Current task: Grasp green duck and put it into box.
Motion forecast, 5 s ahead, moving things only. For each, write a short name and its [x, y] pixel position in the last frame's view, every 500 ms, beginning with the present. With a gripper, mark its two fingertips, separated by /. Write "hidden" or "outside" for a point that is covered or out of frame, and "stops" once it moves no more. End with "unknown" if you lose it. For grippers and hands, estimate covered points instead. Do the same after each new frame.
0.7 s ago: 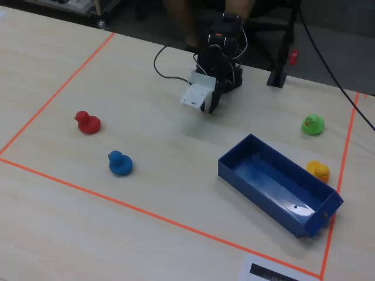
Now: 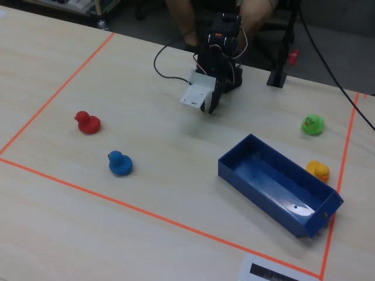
gripper: [204, 113]/[207, 114] [204, 113]/[207, 114] [204, 113]/[207, 114] [204, 113]/[207, 114] [204, 113]/[207, 114] [204, 113]/[207, 114] [203, 113]/[206, 114] [199, 105]/[201, 106] [243, 89]/[266, 91] [288, 102]/[315, 103] [294, 117]/[321, 117]

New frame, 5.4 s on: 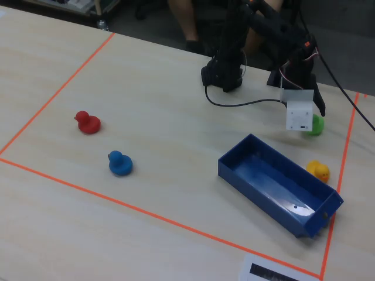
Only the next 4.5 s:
green rubber duck: [313, 125] [313, 125] [309, 124] [289, 137] [270, 151] [268, 169] [263, 169] stops
gripper: [294, 119]/[320, 120] [296, 122]/[321, 123] [298, 127]/[315, 127] [284, 134]/[289, 135] [258, 151]/[262, 152] [261, 156]/[278, 162] [255, 108]/[256, 108] [216, 100]/[216, 100] [205, 115]/[205, 115] [201, 112]/[201, 112]

